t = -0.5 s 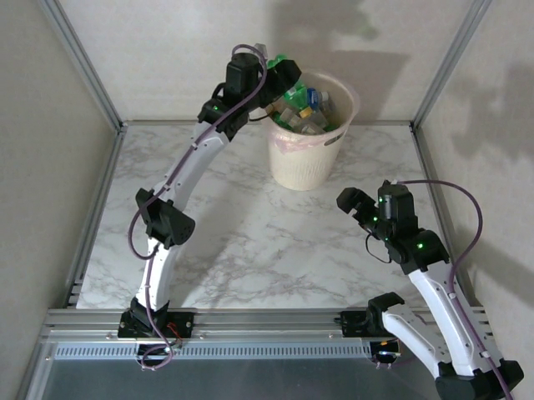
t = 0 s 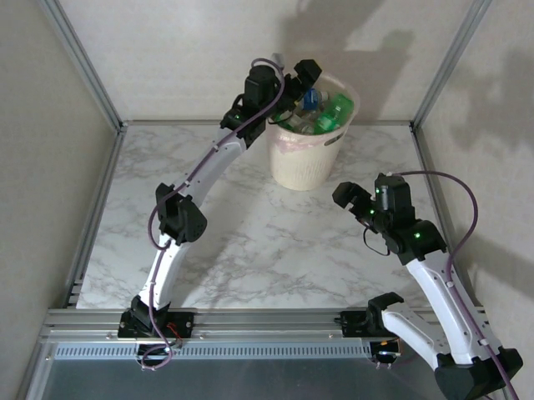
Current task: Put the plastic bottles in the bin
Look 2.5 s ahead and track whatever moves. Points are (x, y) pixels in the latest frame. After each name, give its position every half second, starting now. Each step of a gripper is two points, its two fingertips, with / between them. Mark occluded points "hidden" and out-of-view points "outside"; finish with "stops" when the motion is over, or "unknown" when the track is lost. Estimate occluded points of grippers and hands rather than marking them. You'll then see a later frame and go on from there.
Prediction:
robot's left gripper: (306, 88)/(321, 69) (280, 82)/(301, 63) (203, 144)/(232, 134) (138, 204)/(171, 191) (124, 222)/(150, 204) (138, 198)/(166, 186)
robot's right gripper: (339, 192)/(361, 209) (343, 158)/(365, 173) (335, 110)/(347, 116) (354, 159)/(382, 172) (379, 220)/(408, 234) (374, 199)/(402, 209)

